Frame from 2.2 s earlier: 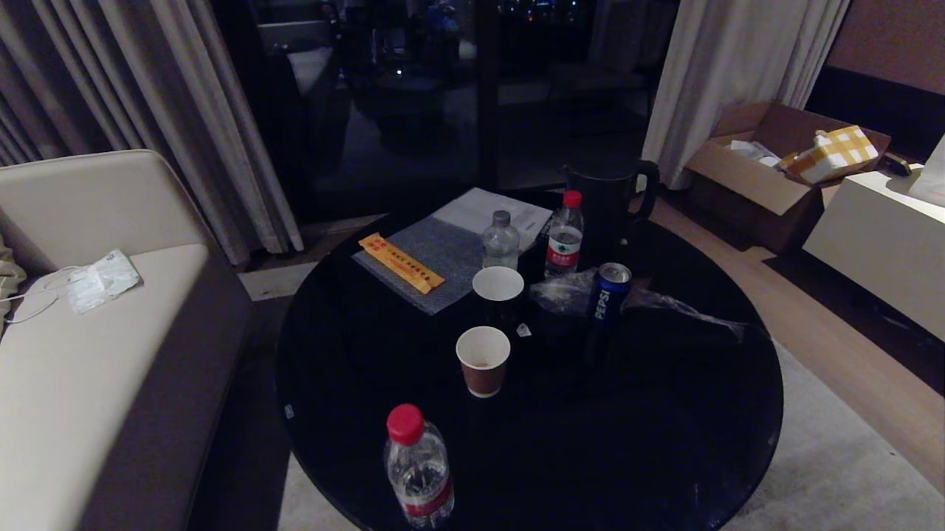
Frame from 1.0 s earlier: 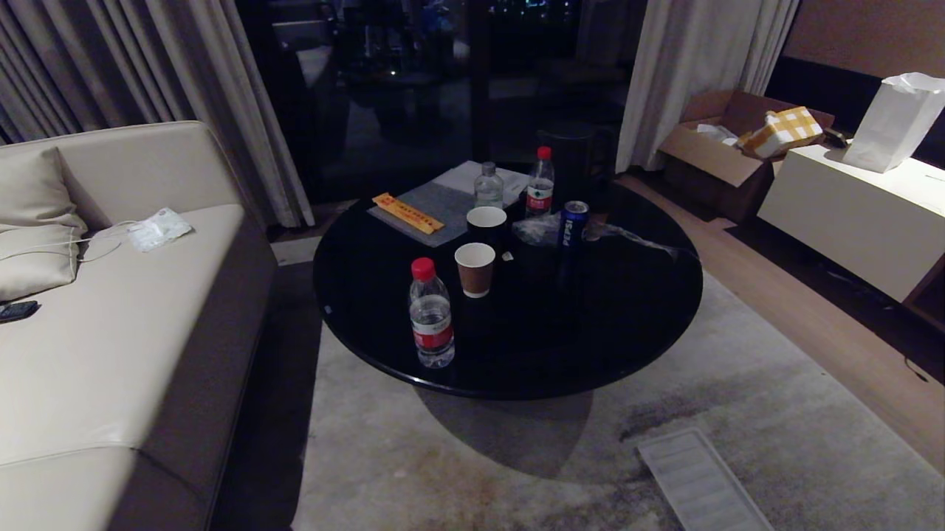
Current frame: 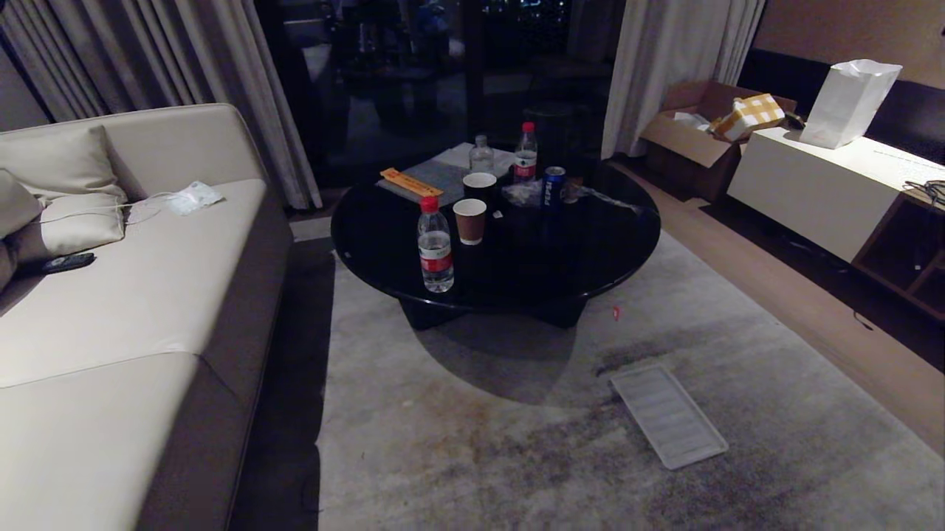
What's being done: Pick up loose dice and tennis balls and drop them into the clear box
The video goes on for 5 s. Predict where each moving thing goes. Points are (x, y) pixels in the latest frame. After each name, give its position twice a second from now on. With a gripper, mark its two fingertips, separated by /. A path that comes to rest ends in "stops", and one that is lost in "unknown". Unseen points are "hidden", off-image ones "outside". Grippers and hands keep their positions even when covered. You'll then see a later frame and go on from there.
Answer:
yellow-green tennis ball: hidden hidden (738, 530) (668, 494) (586, 453) (553, 441) (554, 425) (556, 405) (558, 385) (560, 366) (564, 348)

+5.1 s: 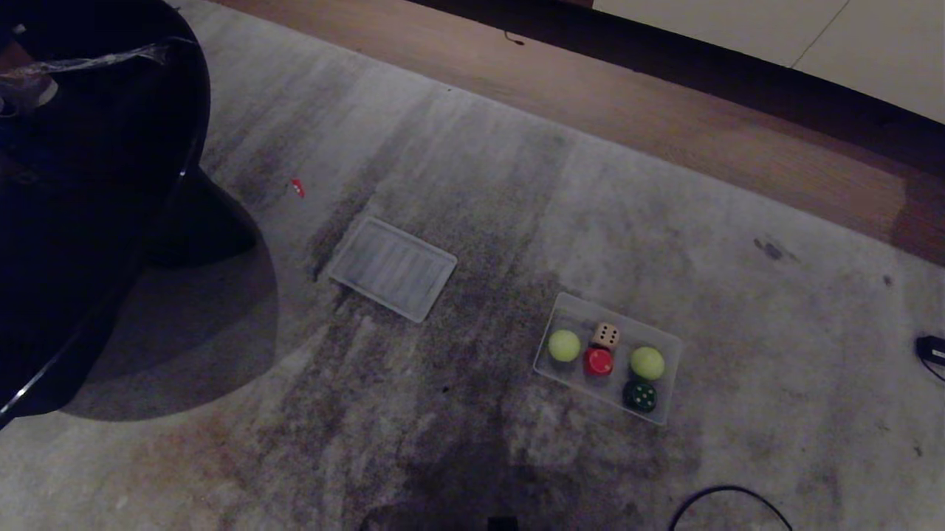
yellow die: hidden hidden hidden hidden hidden hidden hidden hidden (758, 323) (666, 287) (605, 255)
yellow-green tennis ball: (564, 345) (569, 328) (574, 310) (582, 294) (588, 285) (588, 285) (588, 285) (588, 285) (588, 285) (586, 287) (581, 291)
robot's right gripper: outside outside outside outside outside outside outside (874, 383)/(918, 396) (734, 308)/(766, 323) (649, 265)/(673, 278) (623, 246)/(656, 265)

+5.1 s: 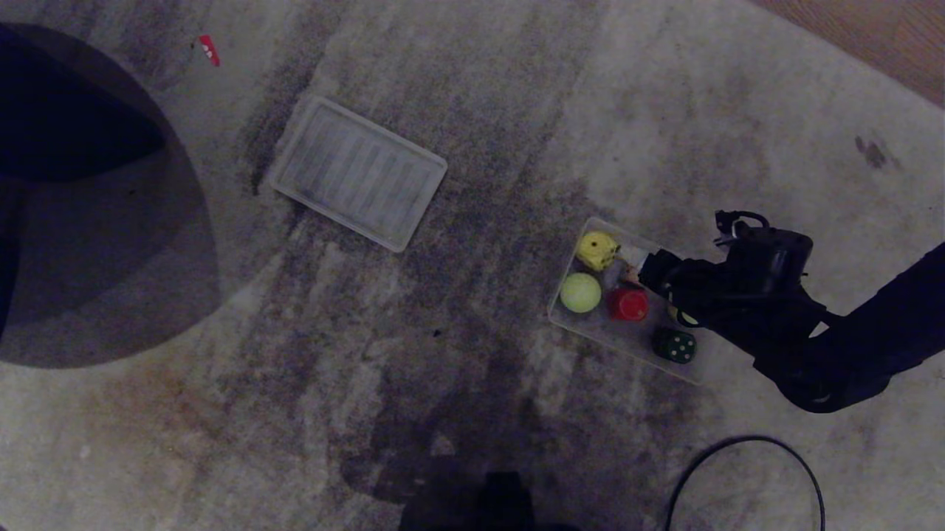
yellow die: (596, 251) (601, 256) (605, 261) (605, 261) (605, 261) (605, 261) (605, 261) (603, 267) (593, 284) (585, 303) (579, 322)
yellow-green tennis ball: (580, 292) (583, 296) (585, 301) (585, 301) (585, 301) (585, 301) (585, 301) (582, 305) (575, 319) (570, 336) (565, 353)
robot's right gripper: (621, 247)/(655, 266) (659, 259)/(691, 276) (788, 333)/(789, 333) (924, 523)/(926, 523) outside outside stops

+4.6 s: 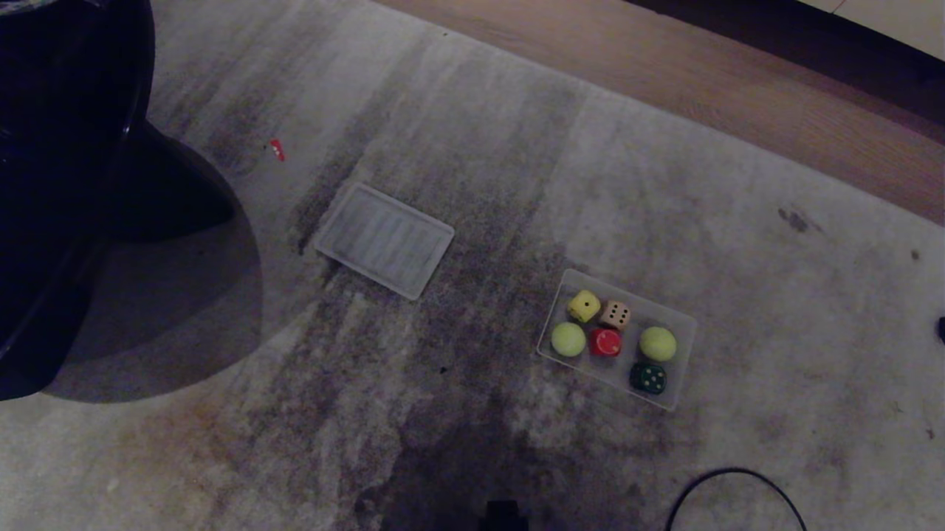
yellow die: (583, 307) (578, 325) (573, 344) (569, 364) (566, 384) (564, 404) (563, 426) (577, 449) (621, 477) (657, 498) (664, 490)
yellow-green tennis ball: (569, 339) (564, 356) (560, 373) (558, 393) (556, 411) (554, 431) (554, 452) (568, 475) (609, 500) (644, 519) (649, 512)

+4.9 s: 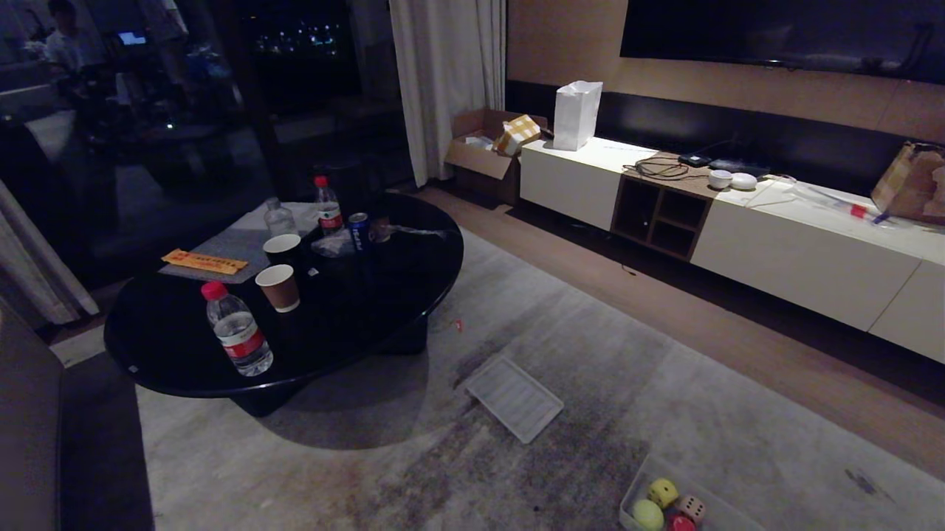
yellow die: (663, 493) (667, 482) (667, 482) (708, 507) (740, 526) (749, 530) hidden hidden hidden hidden hidden

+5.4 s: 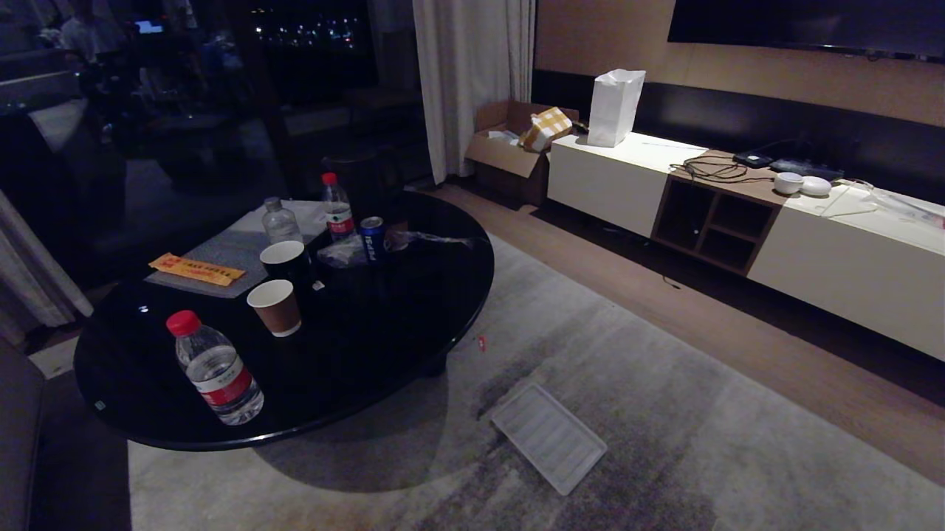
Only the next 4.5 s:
yellow die: hidden (817, 530) (765, 523) (735, 509) (739, 492) (744, 475) (750, 460) (758, 448) (760, 437) (757, 417)
yellow-green tennis ball: hidden hidden hidden hidden (718, 519) (721, 505) (727, 491) (731, 477) (734, 468) (731, 445)

